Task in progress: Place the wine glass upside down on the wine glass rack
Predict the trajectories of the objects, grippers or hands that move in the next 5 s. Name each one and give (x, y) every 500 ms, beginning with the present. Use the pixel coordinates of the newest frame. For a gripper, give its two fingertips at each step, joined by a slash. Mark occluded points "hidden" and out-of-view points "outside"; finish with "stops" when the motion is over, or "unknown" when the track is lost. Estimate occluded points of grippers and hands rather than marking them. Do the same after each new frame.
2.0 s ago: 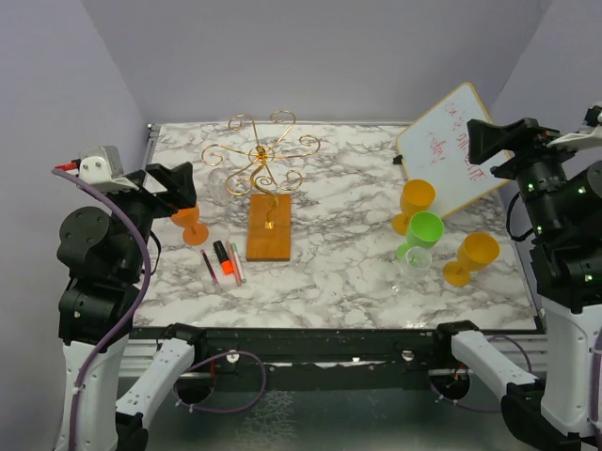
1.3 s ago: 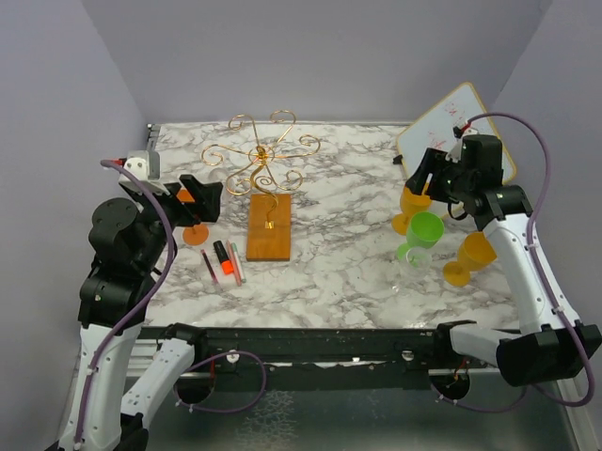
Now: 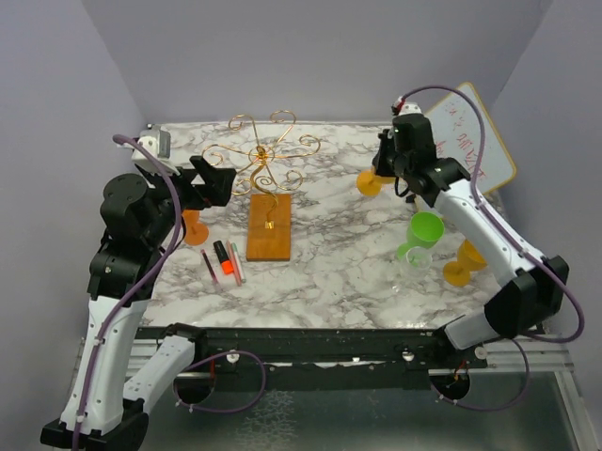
yellow wine glass: (389, 175) (400, 133) (382, 127) (373, 129) (374, 128) (374, 127) (369, 124) (366, 122) (363, 122) (363, 135) (368, 155)
robot's left gripper: (200, 169)/(234, 169) (236, 154)/(260, 152) (272, 143)/(286, 137) (316, 138)/(331, 131) (335, 120)/(348, 110) (342, 108)/(345, 103) (341, 99)/(342, 96) (342, 96)/(342, 96) (345, 93)/(345, 93) (360, 109)/(360, 109) (375, 138)/(375, 138)
robot's right gripper: (377, 160)/(377, 161) (404, 134)/(404, 134) (402, 132)/(402, 132) (396, 137)/(396, 137) (394, 139)/(394, 139) (395, 139)/(395, 139) (385, 143)/(385, 143) (385, 150)/(386, 147) (403, 158)/(409, 154) (439, 150)/(452, 149) (402, 144)/(415, 142)

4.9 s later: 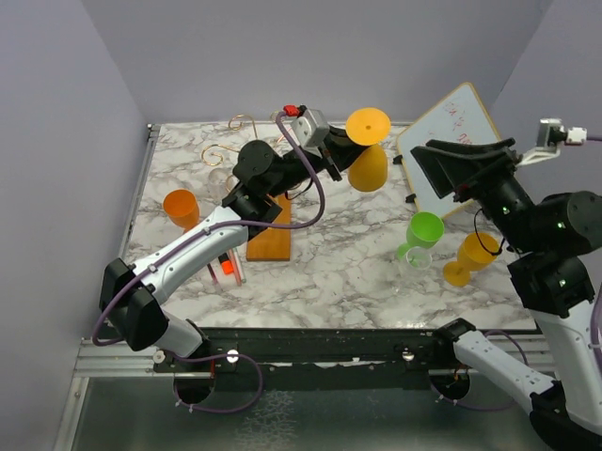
yellow wine glass: (368, 153) (368, 162) (364, 165) (369, 161) (373, 145) (351, 132) (320, 132) (305, 141) (304, 152) (311, 158) (323, 150)
robot's left gripper: (374, 135)/(374, 135) (378, 147)/(378, 147) (375, 153)/(375, 153) (366, 144)/(378, 168) (305, 142)/(332, 171) (225, 154)/(263, 157) (207, 160)/(246, 159) (213, 162)/(252, 161) (220, 164)/(259, 163) stops
robot's right gripper: (414, 145)/(427, 140) (384, 149)/(391, 154) (378, 143)/(381, 148) (380, 139)/(380, 139) (381, 123)/(381, 124) (351, 112)/(352, 112) (314, 113)/(314, 113) (303, 124)/(303, 124) (304, 135)/(304, 135) (311, 139)/(311, 139) (320, 130)/(320, 130)

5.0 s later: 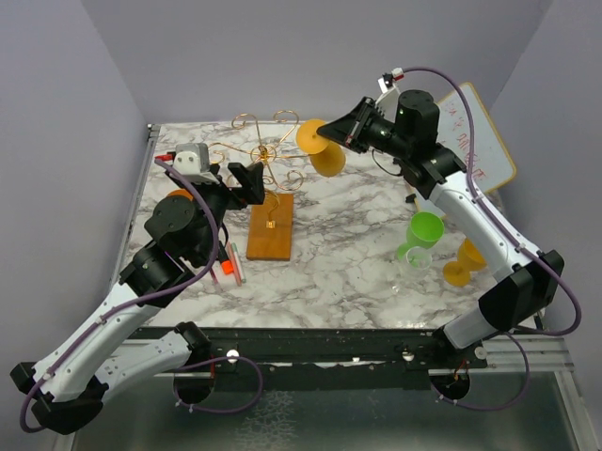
yellow wine glass: (323, 150) (319, 150) (304, 167) stops
green wine glass: (421, 234) (421, 234) (421, 234) (421, 234) (421, 234) (421, 234) (420, 236) (411, 188) (411, 139) (406, 128) (393, 134)
robot's left gripper: (222, 164)/(261, 163) (224, 162)/(263, 162) (225, 162)/(264, 162) (230, 163)/(268, 165) (236, 157)/(274, 162) (254, 156)/(286, 157) (270, 185)/(297, 190) (283, 184)/(307, 186) (307, 157)/(326, 149) (332, 140)/(343, 125) (356, 128)/(367, 111)
robot's right gripper: (320, 130)/(320, 130) (312, 128)/(315, 129) (314, 119)/(327, 124) (363, 128)/(383, 133) (399, 191)/(423, 198) (398, 217)/(413, 220) (405, 228)/(409, 229) (402, 194)/(402, 194) (421, 135)/(421, 135) (424, 134)/(424, 134) (409, 140)/(409, 140)

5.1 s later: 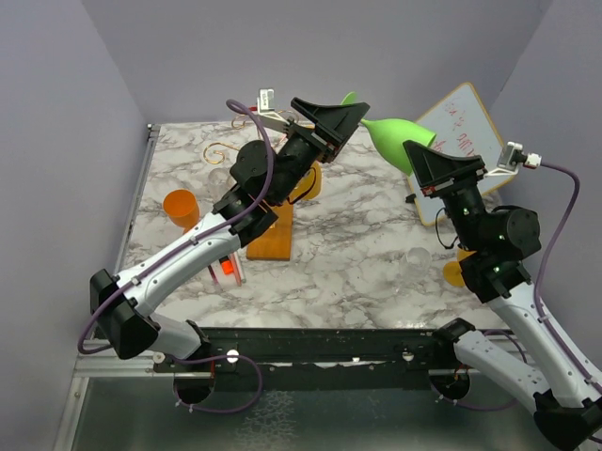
green wine glass: (390, 135) (395, 130) (393, 130) (388, 141) (379, 166) (375, 178) (376, 178) (384, 177) (390, 177) (385, 170) (357, 130)
robot's left gripper: (357, 122)/(366, 104) (372, 111)/(376, 102) (373, 104)/(373, 104) (374, 115)/(374, 115) (384, 146)/(384, 146) (387, 166)/(387, 166) (384, 170)/(385, 173) (383, 173)/(393, 191) (381, 176)/(384, 175) (385, 169)/(385, 169) (395, 140)/(395, 140)
robot's right gripper: (408, 140)/(408, 140) (412, 138)/(412, 138) (411, 141)/(411, 141) (438, 154)/(443, 163) (421, 147)/(431, 151) (391, 151)/(398, 158) (383, 160)/(384, 160) (390, 165)/(390, 165) (396, 172)/(397, 172) (394, 174)/(394, 174) (396, 177)/(406, 178)

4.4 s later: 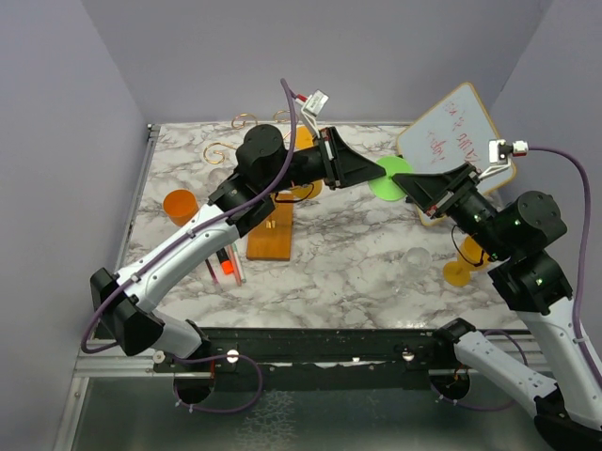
green wine glass: (390, 178) (363, 137) (335, 97) (303, 81) (267, 100) (269, 118) (274, 132) (281, 137) (290, 133) (282, 131) (274, 129)
robot's left gripper: (385, 169)/(385, 169) (395, 149)/(395, 149) (351, 87)/(351, 87) (296, 63)/(296, 63) (271, 85)/(271, 85) (273, 103)/(273, 103) (276, 112)/(276, 112) (280, 112)/(280, 112) (286, 110)/(286, 110) (284, 104)/(284, 104) (275, 105)/(275, 105)
robot's right gripper: (395, 174)/(395, 174) (392, 174)/(401, 176) (413, 181)/(422, 179) (410, 177)/(420, 178) (406, 179)/(417, 181) (406, 182)/(417, 184) (403, 183)/(414, 186) (398, 183)/(409, 188) (393, 184)/(403, 190) stops

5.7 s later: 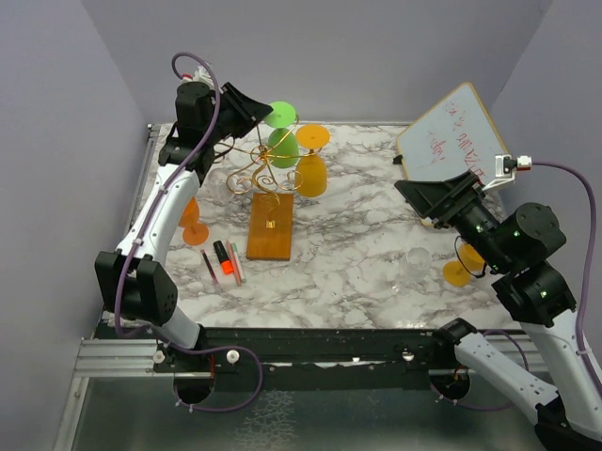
clear wine glass: (412, 268) (412, 268) (412, 268) (412, 268) (408, 267) (398, 266) (363, 243) (333, 241) (303, 240) (280, 250) (265, 255)
robot's left gripper: (265, 112)/(270, 107) (250, 109)/(262, 100) (231, 138)/(255, 138) (220, 186)/(248, 196) (228, 212)/(253, 224) (232, 226)/(254, 232) (241, 238)/(258, 231) (249, 250)/(259, 229) (256, 256)/(261, 229) (259, 255)/(260, 238) (259, 251)/(260, 244)
robot's right gripper: (398, 181)/(408, 187) (399, 181)/(411, 188) (400, 200)/(422, 209) (408, 239)/(432, 246) (399, 252)/(416, 256) (400, 256)/(401, 256) (377, 229)/(377, 229) (359, 219)/(359, 219) (314, 237)/(315, 237) (283, 256)/(283, 256) (263, 265)/(263, 265)

